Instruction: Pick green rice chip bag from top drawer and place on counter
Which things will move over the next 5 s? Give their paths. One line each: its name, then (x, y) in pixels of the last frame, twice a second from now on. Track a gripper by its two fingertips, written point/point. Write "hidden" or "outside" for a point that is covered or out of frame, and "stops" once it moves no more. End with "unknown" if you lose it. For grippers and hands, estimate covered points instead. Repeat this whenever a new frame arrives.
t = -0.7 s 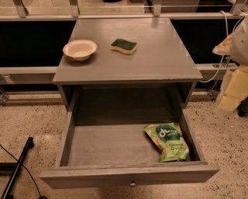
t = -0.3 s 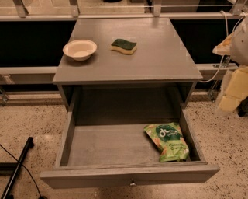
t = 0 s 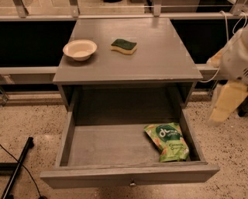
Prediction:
green rice chip bag: (168, 142) (168, 142) (168, 142) (168, 142) (168, 142) (168, 142) (168, 142) (169, 140) (166, 131) (172, 110) (173, 83)
robot gripper with yellow fingers: (211, 124)/(207, 63) (200, 140)/(197, 83) (186, 148)/(185, 97) (171, 153)/(173, 110) (156, 157)/(160, 123) (155, 157)/(161, 128) (157, 153)/(162, 133) (160, 141)/(163, 134) (161, 126)/(164, 119) (165, 103)/(168, 94) (164, 75)/(167, 66)

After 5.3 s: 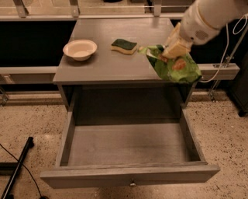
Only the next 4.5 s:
green rice chip bag: (172, 65) (164, 55) (156, 59) (159, 61) (167, 63) (177, 65) (178, 65) (177, 66) stops
robot gripper with yellow fingers: (163, 56)/(165, 47) (154, 49)/(156, 42) (147, 56)/(149, 50) (151, 69)/(152, 51) (162, 78)/(162, 53) (178, 86)/(174, 54) (181, 89)/(175, 54) (174, 84)/(168, 50) (180, 78)/(174, 44) (195, 75)/(189, 38)

